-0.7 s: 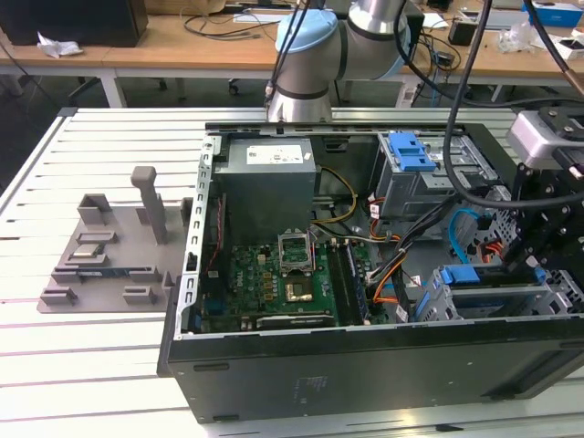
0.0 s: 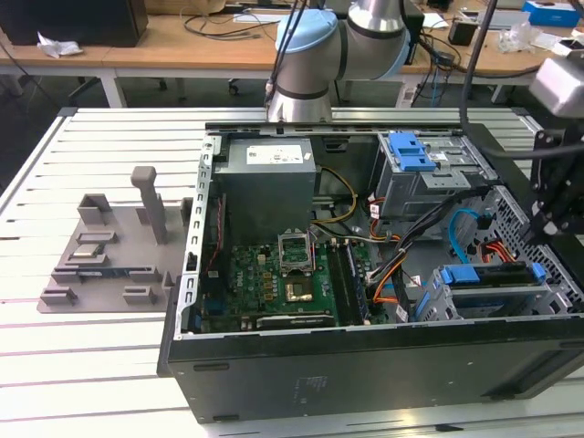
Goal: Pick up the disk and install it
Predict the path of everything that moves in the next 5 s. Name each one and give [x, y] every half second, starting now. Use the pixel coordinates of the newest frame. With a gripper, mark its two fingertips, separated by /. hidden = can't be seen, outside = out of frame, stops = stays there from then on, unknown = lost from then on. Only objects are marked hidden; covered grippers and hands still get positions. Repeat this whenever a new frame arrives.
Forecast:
gripper: [529, 234]/[534, 242] [541, 225]/[541, 225] [541, 224]/[542, 225] [541, 224]/[542, 225] [536, 216]/[548, 233] [525, 212]/[538, 232] [497, 207]/[508, 226] [478, 209]/[489, 227] [476, 211]/[486, 229] [479, 217]/[482, 224] [479, 218]/[482, 223]

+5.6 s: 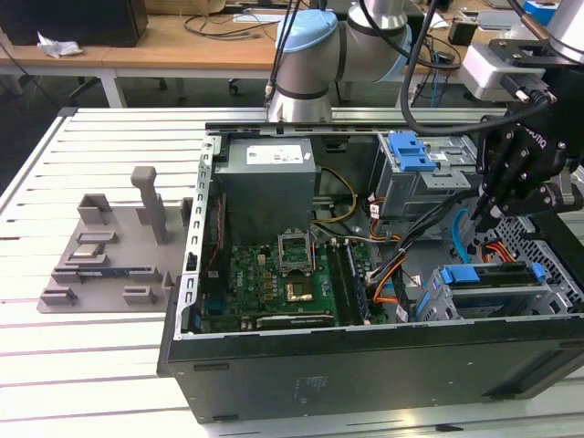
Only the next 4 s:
blue SATA cable: [468, 232] [470, 235] [471, 238] [473, 241] [474, 245] stops
gripper: [479, 220]/[482, 224] [483, 238]/[486, 242] [491, 250]/[494, 254] [495, 253]/[498, 258] [495, 257]/[497, 262] [494, 259]/[496, 264] [493, 262]/[495, 267] [492, 263]/[495, 268] [494, 256]/[500, 267]

